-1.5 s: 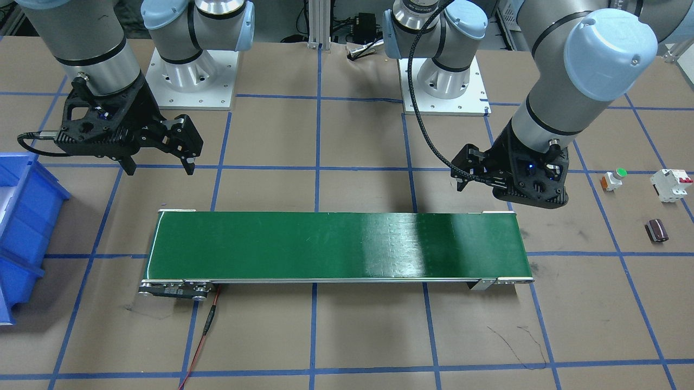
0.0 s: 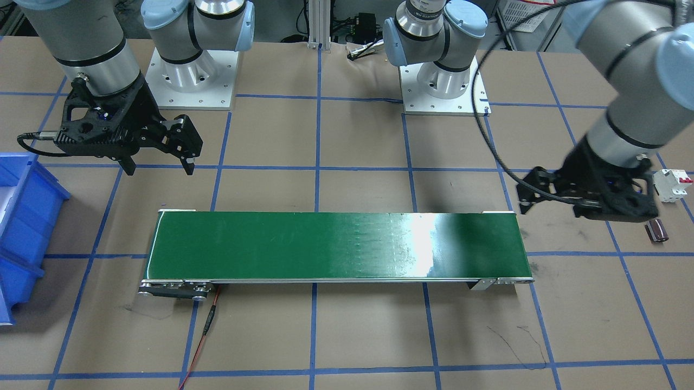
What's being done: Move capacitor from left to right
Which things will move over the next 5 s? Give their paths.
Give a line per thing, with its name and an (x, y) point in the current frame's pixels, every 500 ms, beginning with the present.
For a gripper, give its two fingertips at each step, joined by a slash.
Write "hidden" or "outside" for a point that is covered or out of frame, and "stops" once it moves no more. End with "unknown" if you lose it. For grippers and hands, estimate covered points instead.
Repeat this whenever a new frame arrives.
robot's left gripper: (572, 213)/(523, 210) (668, 213)/(623, 218) outside/(653, 222) outside/(654, 228) (691, 230)/(651, 231) (681, 233)/(644, 234) (677, 231)/(642, 232) (671, 230)/(641, 231) (667, 230)/(639, 231) (660, 227)/(643, 227) (661, 223)/(647, 224)

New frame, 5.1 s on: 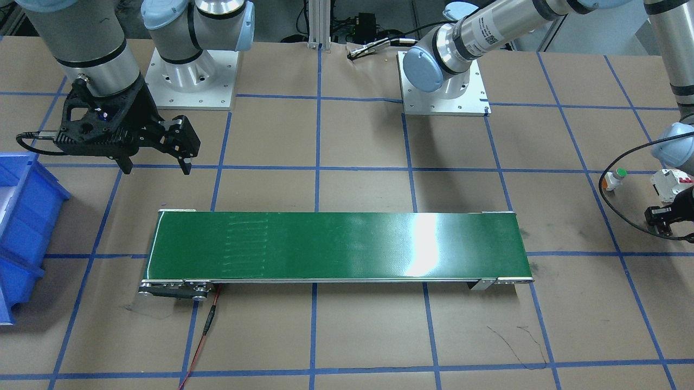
dark cylindrical capacitor: (660, 227) (656, 248) (651, 268) (627, 274) (561, 248) (519, 244) (488, 242) (483, 249) stops
robot's left gripper: (663, 222)/(650, 222) (672, 234)/(657, 236) (660, 258)/(645, 263) (632, 270)/(615, 273) (551, 232)/(535, 233) (496, 228)/(481, 229) (489, 232)/(475, 232) (487, 242)/(473, 243) (486, 247)/(472, 248) (485, 247)/(470, 248) (481, 241)/(467, 242)

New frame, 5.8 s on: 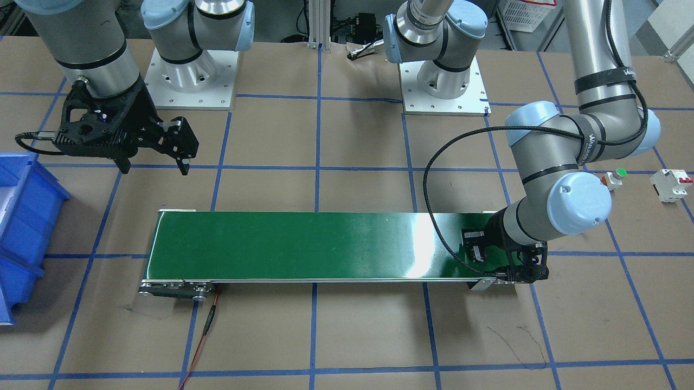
dark cylindrical capacitor: (478, 249) (478, 249) (468, 249) (449, 249) (436, 248) (422, 248) (406, 248) (396, 248) (383, 248) (371, 248) (357, 248)
robot's left gripper: (483, 242)/(466, 243) (510, 235)/(476, 237) (538, 233)/(493, 238) (547, 220)/(499, 224) (526, 197)/(477, 199) (521, 196)/(472, 197) (521, 196)/(472, 197) (521, 197)/(472, 198) stops
robot's right gripper: (185, 172)/(131, 170) (184, 172)/(130, 170) (187, 173)/(133, 171) (202, 174)/(152, 176) (209, 189)/(162, 192) (219, 218)/(173, 226) (228, 231)/(184, 239) (230, 238)/(188, 246) (235, 242)/(193, 250) (238, 243)/(197, 252) (241, 242)/(201, 250)

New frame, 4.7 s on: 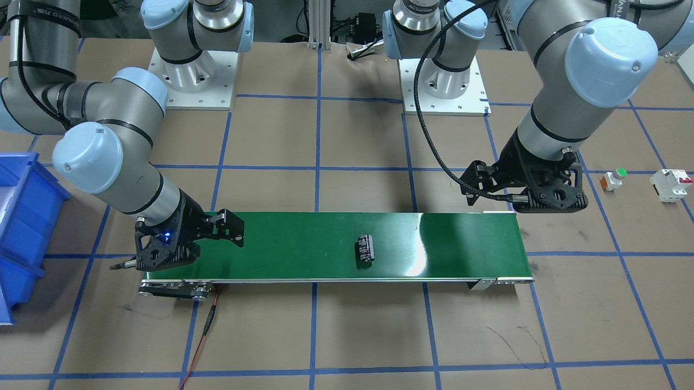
dark cylindrical capacitor: (365, 248) (352, 248) (338, 248) (325, 248) (311, 248) (297, 248) (282, 248) (269, 248) (255, 248) (240, 248) (225, 248)

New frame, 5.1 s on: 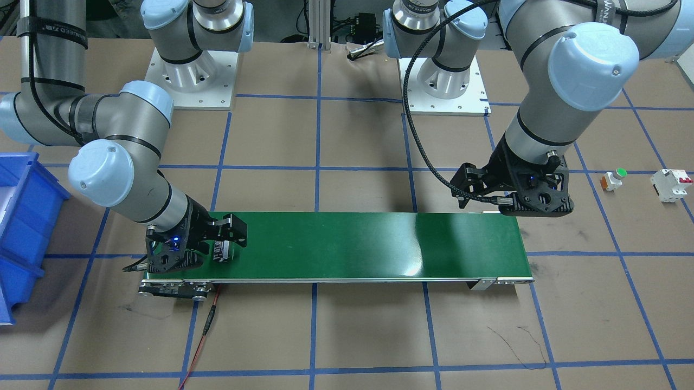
dark cylindrical capacitor: (222, 248) (223, 248) (203, 244) (163, 235) (76, 217) hidden hidden hidden hidden hidden hidden
robot's right gripper: (244, 242)/(209, 248) (234, 246)/(219, 249) (225, 246)/(211, 248) (176, 233)/(158, 234) (89, 215)/(70, 215) (15, 198)/outside outside outside outside outside outside

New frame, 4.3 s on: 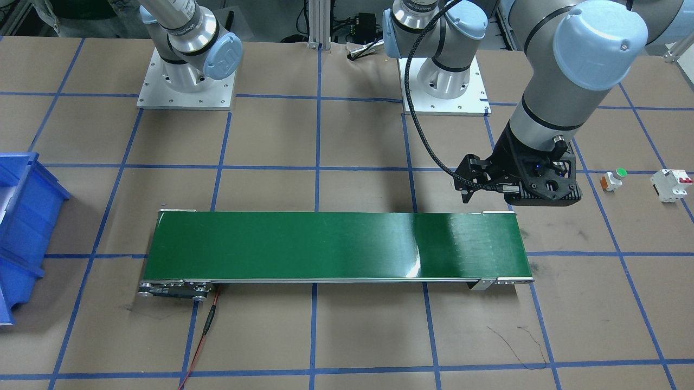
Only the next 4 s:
robot's right gripper: outside outside outside outside outside outside (59, 172)/outside (132, 168)/(74, 170) (172, 163)/(115, 164)

